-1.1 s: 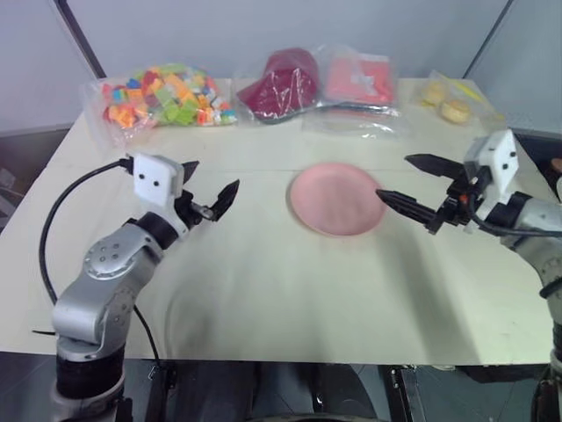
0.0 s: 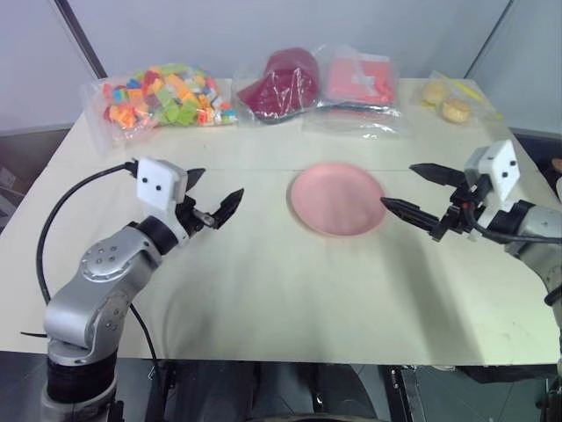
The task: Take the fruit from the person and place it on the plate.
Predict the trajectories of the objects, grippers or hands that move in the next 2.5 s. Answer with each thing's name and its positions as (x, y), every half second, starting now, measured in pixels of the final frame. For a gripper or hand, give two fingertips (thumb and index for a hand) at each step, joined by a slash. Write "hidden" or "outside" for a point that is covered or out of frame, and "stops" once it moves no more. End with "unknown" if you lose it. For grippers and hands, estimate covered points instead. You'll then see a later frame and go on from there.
yellow banana: hidden (508, 54) (380, 56) (399, 68) (396, 81) (387, 91)
left gripper: (205, 169)/(243, 188) (205, 167)/(244, 186) (207, 162)/(246, 182) (211, 161)/(249, 181) stops
right gripper: (409, 167)/(380, 200) (408, 166)/(380, 199) (406, 152)/(375, 183) (392, 107)/(362, 123) (382, 101)/(360, 109) (377, 111)/(360, 117)
human hand: outside (506, 11)/(492, 18) (385, 1)/(377, 18) (385, 10)/(384, 29) (404, 27)/(407, 45) (420, 40)/(426, 58)

